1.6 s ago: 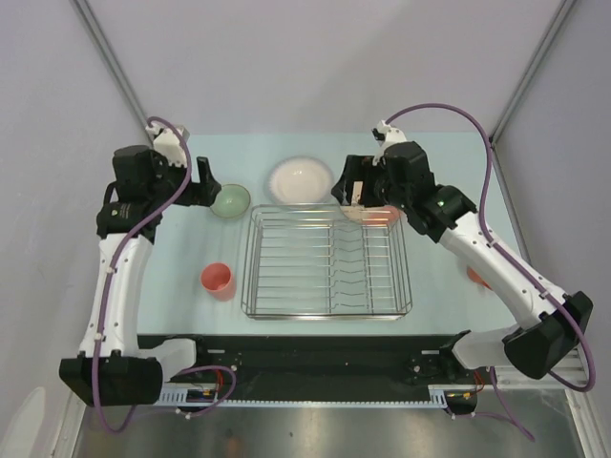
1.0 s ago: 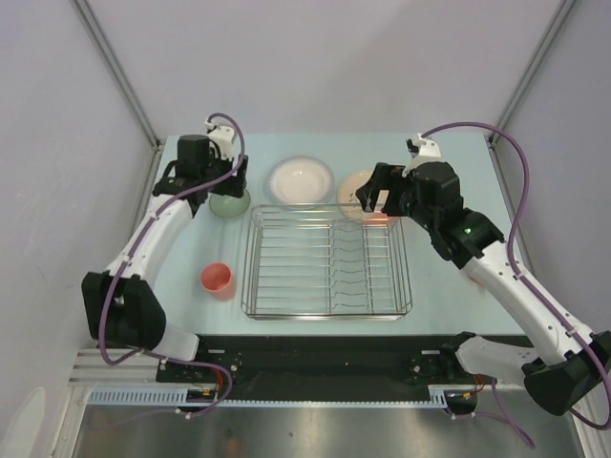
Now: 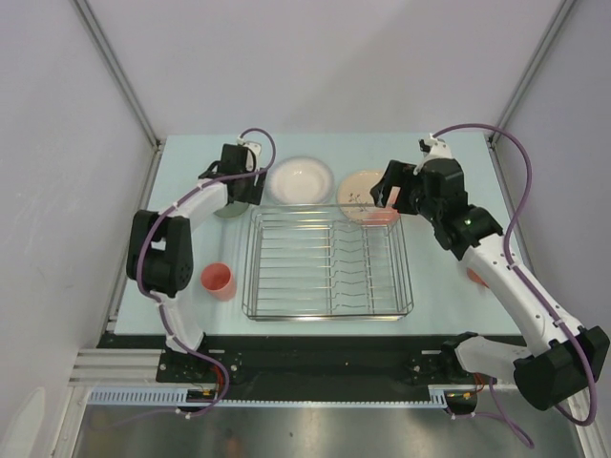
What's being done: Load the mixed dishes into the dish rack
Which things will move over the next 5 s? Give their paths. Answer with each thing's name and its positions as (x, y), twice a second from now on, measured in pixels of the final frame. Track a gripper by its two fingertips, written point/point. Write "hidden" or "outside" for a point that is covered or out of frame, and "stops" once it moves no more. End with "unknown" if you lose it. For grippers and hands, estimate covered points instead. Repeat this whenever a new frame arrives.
green bowl: (230, 201) (229, 182) (228, 163) (227, 143) (286, 171) (368, 229) (381, 231) (389, 241) (386, 247) stops
robot's left gripper: (233, 192)/(256, 197) (235, 199)/(255, 204) (242, 200)/(245, 201) (248, 157)/(250, 158) (328, 166)/(330, 167) (386, 215)/(388, 215) (399, 215)/(400, 213) (405, 232)/(406, 231) (400, 238)/(403, 237) (382, 226)/(397, 216) (334, 195)/(348, 187)
robot's right gripper: (373, 190)/(403, 194) (380, 190)/(409, 196) (382, 190)/(410, 197) (401, 183)/(429, 193) (438, 195)/(462, 214) (442, 198)/(465, 218) (442, 199)/(465, 218) (441, 198)/(464, 218) (442, 200)/(464, 220) (436, 203)/(458, 224) (369, 203)/(399, 209)

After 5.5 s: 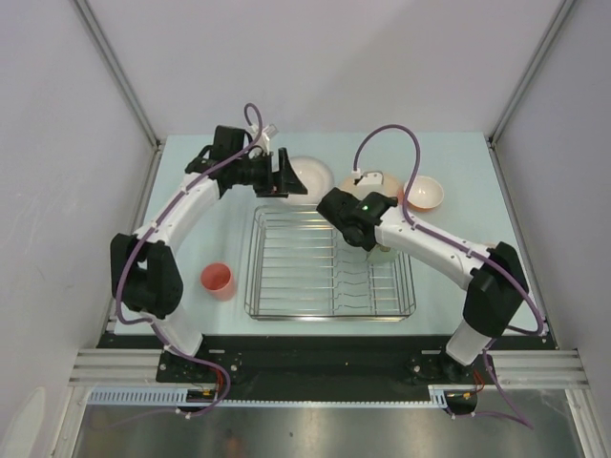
orange bowl with white inside: (423, 194) (423, 194) (423, 194) (423, 194) (423, 194) (423, 194) (418, 190) (405, 179) (386, 176) hidden (375, 277)
robot's left gripper: (289, 194)/(307, 191) (282, 193)/(301, 192) (278, 195)/(298, 194) (277, 194)/(297, 193) (271, 197)/(293, 196) (263, 199)/(286, 197) (262, 200)/(285, 199) (259, 197)/(282, 197) (256, 199)/(280, 200) stops
robot's right gripper: (369, 232)/(396, 231) (380, 242)/(393, 242) (390, 244)/(392, 244) (370, 243)/(398, 240) (434, 196)/(456, 215) (427, 199)/(444, 217) (427, 206)/(438, 217) (438, 208)/(439, 208) (416, 188)/(417, 188) (390, 254)/(391, 254) (409, 262)/(409, 262)

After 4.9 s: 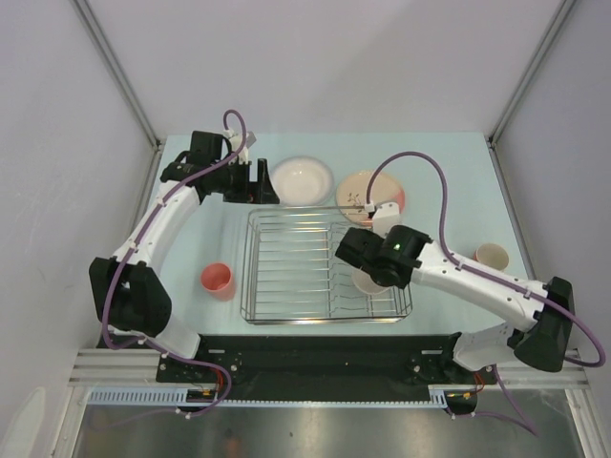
orange bowl with white inside: (373, 273) (378, 288) (384, 296) (383, 296) (372, 296) (370, 296) stops
wire dish rack: (327, 265) (326, 265) (322, 265) (320, 265) (313, 264) stops
robot's left gripper: (254, 199)/(278, 200) (264, 197)/(288, 199) (271, 200)/(295, 202) (270, 199)/(294, 203) (268, 203)/(292, 206) (268, 204)/(292, 207) (267, 203)/(292, 206) (267, 202)/(291, 206) (264, 197)/(289, 201) (227, 176)/(254, 179) (244, 158)/(269, 163)
robot's right gripper: (400, 263)/(400, 263) (403, 279)/(403, 279) (407, 284)/(408, 284) (404, 280)/(405, 280) (388, 277)/(390, 276) (390, 277)/(390, 277) (385, 279)/(385, 279) (347, 291)/(375, 269) (381, 200)/(423, 203) (377, 162)/(399, 173) (326, 154)/(343, 161)

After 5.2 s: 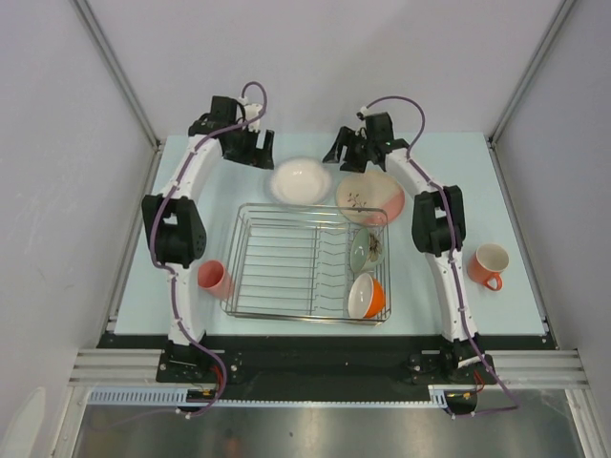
white plate: (301, 181) (301, 181) (301, 181) (302, 180) (308, 177) (314, 167) (326, 184) (340, 201) (343, 208) (343, 212) (341, 214)
robot's left gripper: (248, 161)/(272, 166) (255, 174)/(278, 179) (267, 182)/(289, 187) (271, 183)/(292, 189) (274, 153)/(298, 160) (239, 161)/(265, 167) (239, 179)/(265, 183) (239, 182)/(265, 186) stops
robot's right gripper: (325, 161)/(341, 168) (324, 170)/(338, 177) (311, 177)/(323, 183) (319, 181)/(320, 182) (326, 170)/(328, 171) (338, 137)/(340, 136) (347, 172)/(349, 169) (345, 181)/(346, 178) (348, 190)/(349, 187) (346, 194)/(347, 190) (343, 196)/(344, 193)

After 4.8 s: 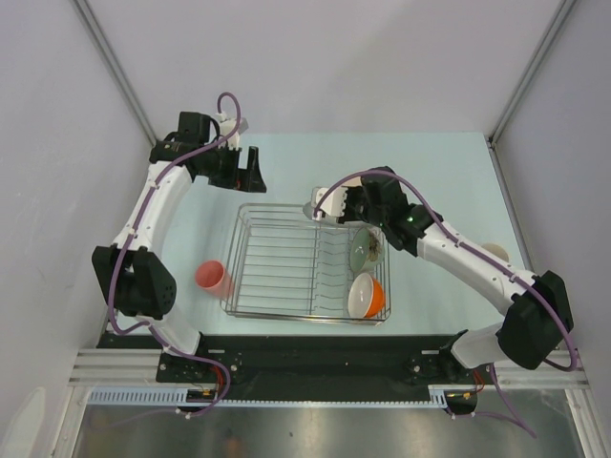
cream and pink plate with twig pattern: (370, 198) (370, 198) (370, 198) (370, 198) (370, 198) (370, 198) (370, 198) (368, 197) (361, 192) (356, 189) (349, 187)
robot's left gripper: (239, 185)/(265, 189) (240, 185)/(265, 189) (240, 186)/(265, 190) (240, 186)/(265, 190) (270, 154)/(295, 160) (305, 162)/(329, 169) (319, 186)/(341, 196) (332, 197)/(351, 209) (330, 194)/(350, 206) (323, 189)/(342, 200) (320, 197)/(339, 199)
robot's right gripper: (345, 195)/(345, 192) (343, 196)/(344, 193) (339, 204)/(342, 192) (341, 223)/(352, 189) (412, 149)/(448, 147) (403, 184)/(427, 198) (391, 190)/(410, 203) (383, 190)/(400, 201) (383, 192)/(393, 200) (382, 197)/(382, 197) (385, 190)/(385, 190)

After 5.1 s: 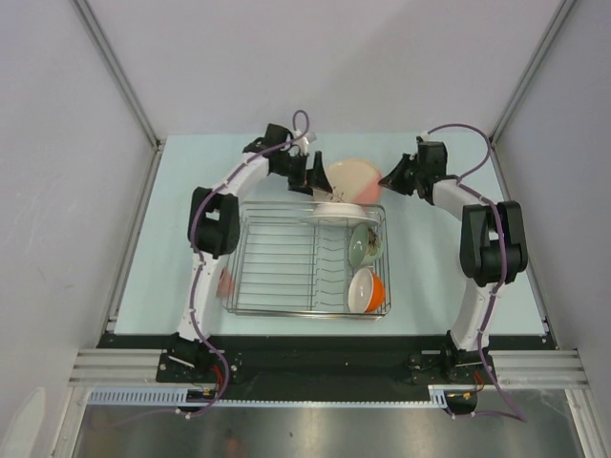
cream and pink plate with twig pattern: (347, 186) (344, 175) (340, 162) (337, 145) (333, 142) (333, 155) (332, 197) (329, 241) (302, 251) (266, 262) (266, 262)
robot's left gripper: (316, 193)/(333, 191) (312, 180)/(323, 169) (309, 175)/(317, 163) (298, 167)/(306, 156) (279, 164)/(287, 153) (275, 175)/(284, 165) (272, 183)/(284, 173) (270, 185)/(282, 175) (270, 184)/(282, 174) (265, 216)/(277, 211) (256, 223)/(272, 224)
robot's right gripper: (381, 183)/(381, 183) (377, 172)/(377, 172) (374, 154)/(374, 154) (372, 127)/(372, 127) (372, 113)/(372, 113) (366, 114)/(366, 114) (351, 155)/(351, 155) (340, 185)/(340, 185) (340, 200)/(340, 200) (334, 223)/(350, 213) (287, 263)/(305, 250)

